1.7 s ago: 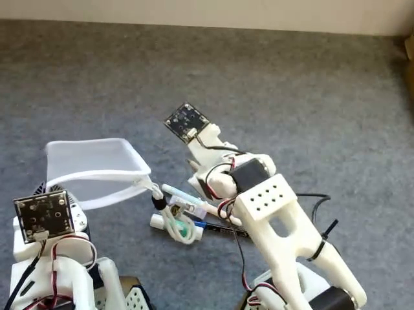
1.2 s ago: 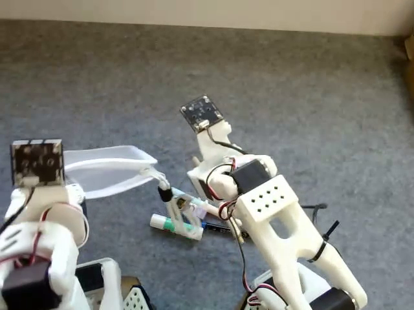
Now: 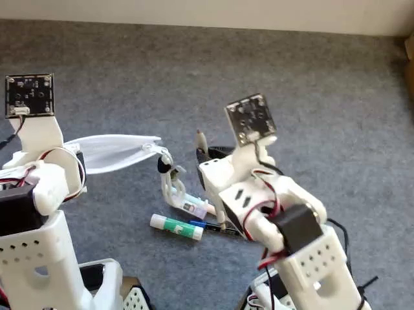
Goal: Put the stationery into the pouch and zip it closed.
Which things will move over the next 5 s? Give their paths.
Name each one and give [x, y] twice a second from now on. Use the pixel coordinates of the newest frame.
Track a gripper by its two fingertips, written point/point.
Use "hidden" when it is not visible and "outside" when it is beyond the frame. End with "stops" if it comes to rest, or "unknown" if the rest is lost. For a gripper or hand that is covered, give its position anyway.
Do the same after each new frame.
wooden pencil: [212, 181] [194, 161] [176, 141] [150, 134] [124, 127] [119, 135] [119, 147] [106, 168] hidden hidden hidden
right gripper: [197, 149]/[208, 147] [182, 136]/[195, 133] [168, 122]/[182, 119] [143, 117]/[158, 113] [118, 112]/[134, 106] [114, 122]/[128, 117] [117, 138]/[131, 132] [104, 171]/[112, 162] [105, 171]/[123, 147] [119, 185]/[136, 161] [140, 191]/[158, 167]

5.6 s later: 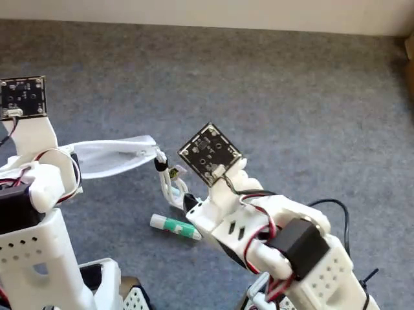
white mesh zipper pouch: [105, 158] [101, 157] [97, 157] [94, 156] stops
pale purple eraser: [188, 207] [188, 207] [188, 207] [188, 207] hidden hidden hidden hidden [234, 185] stops
left gripper: [50, 154]/[56, 154] [46, 155]/[52, 154] [41, 156]/[47, 155] [38, 157]/[43, 156] [38, 159]/[44, 157] [41, 158]/[47, 156] [41, 158]/[47, 156] [41, 158]/[47, 156] [41, 158]/[47, 156] [42, 160]/[48, 159] [42, 161]/[48, 160]
right gripper: [186, 194]/[204, 174] [184, 201]/[203, 181] [183, 208]/[201, 188] [183, 214]/[200, 194] [185, 217]/[198, 198] [189, 214]/[198, 201] [199, 210]/[209, 199] [221, 193]/[233, 185] [225, 187]/[238, 180] [221, 186]/[238, 176] [220, 185]/[238, 176]

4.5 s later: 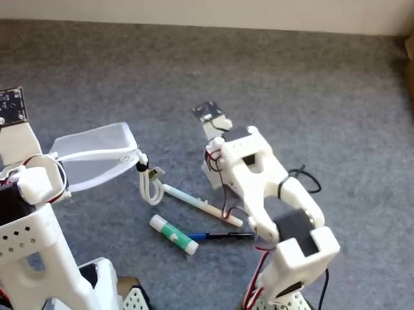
pale purple eraser: [232, 186] [232, 186] [230, 187] [233, 193] hidden [225, 177] [206, 159] [169, 154] [126, 156] [98, 149] [88, 152]
right gripper: [221, 186]/[238, 176] [220, 185]/[238, 176] [220, 184]/[232, 176] [222, 187]/[234, 180] [219, 187]/[230, 179] [210, 170]/[225, 165] [191, 151]/[208, 147] [156, 148]/[172, 142] [112, 154]/[129, 143] [85, 148]/[100, 136] [75, 152]/[88, 139]

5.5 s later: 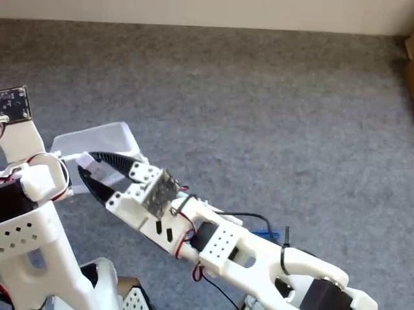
white mesh zipper pouch: [95, 156] [96, 156] [96, 156] [96, 154] [96, 153] [94, 152] [93, 152] [91, 152] [89, 152] [82, 152] [80, 151]
pale purple eraser: [91, 166] [96, 170] [98, 172] [100, 174] [106, 170] hidden hidden hidden hidden hidden hidden
left gripper: [45, 160]/[51, 158] [47, 160]/[52, 158] [48, 160]/[54, 159] [51, 161]/[57, 160] [50, 161]/[56, 159] [47, 160]/[52, 159] [45, 160]/[51, 159] [42, 160]/[48, 159] [40, 160]/[46, 159] stops
right gripper: [78, 166]/[89, 153] [82, 173]/[92, 156] [83, 176]/[94, 158] [85, 178]/[96, 160] [88, 179]/[109, 149] [105, 183]/[132, 149] [129, 196]/[156, 165] [146, 218]/[169, 189] [159, 235]/[178, 210] [162, 237]/[175, 220] [163, 233]/[172, 221]

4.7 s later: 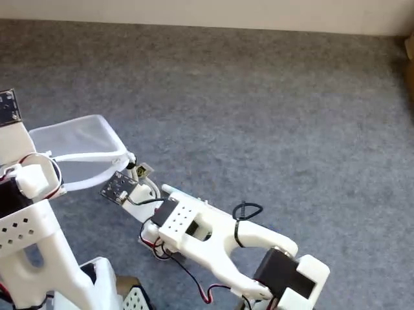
white mesh zipper pouch: [80, 152] [80, 151] [85, 149] [102, 148] [121, 150] [131, 154] [130, 153] [129, 152] [129, 153] [129, 154] [125, 154]
green and white glue stick: hidden hidden [186, 203] [193, 188] [198, 176] [191, 175] [174, 174] [166, 166] [150, 160] [127, 156] [123, 143]
left gripper: [37, 161]/[43, 160] [37, 161]/[43, 160] [43, 159]/[49, 158] [55, 153]/[60, 152] [68, 148]/[74, 148] [77, 146]/[82, 146] [76, 146]/[81, 146] [75, 146]/[81, 146] [75, 146]/[81, 146] [75, 146]/[81, 146] [72, 147]/[77, 147]
right gripper: [164, 237]/[173, 224] [162, 229]/[172, 217] [168, 206]/[179, 194] [176, 184]/[189, 174] [180, 171]/[195, 163] [173, 171]/[188, 161] [155, 170]/[173, 157] [147, 164]/[169, 148] [133, 160]/[157, 141] [111, 157]/[134, 138] [107, 142]/[129, 127]

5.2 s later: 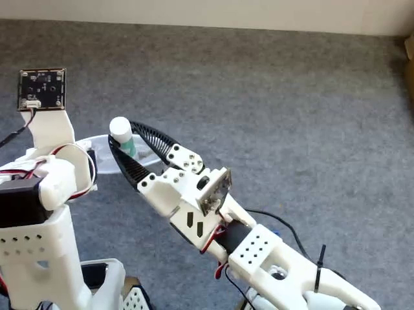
white mesh zipper pouch: [122, 154] [121, 156] [121, 158] [122, 159] [116, 160] [108, 161] [101, 161] [95, 161] stops
green and white glue stick: [124, 138] [111, 154] [112, 156] [113, 156] [106, 157] [97, 158] [90, 159] [84, 160] stops
blue and black pen: [234, 236] [234, 236] [234, 236] [234, 236] [234, 236] [234, 236] [234, 236] [234, 236] hidden hidden [231, 223]
left gripper: [69, 147]/[75, 147] [68, 147]/[74, 147] [67, 149]/[73, 149] [67, 149]/[73, 149] [60, 151]/[66, 150] [50, 152]/[56, 151] [43, 154]/[49, 153] [38, 156]/[44, 154] stops
right gripper: [109, 136]/[129, 121] [109, 146]/[129, 121] [116, 154]/[135, 131] [140, 148]/[161, 128] [174, 176]/[194, 156] [210, 213]/[229, 192] [219, 232]/[234, 213] [210, 241]/[220, 223] [207, 241]/[214, 228] [208, 237]/[212, 229] [198, 209]/[206, 202]

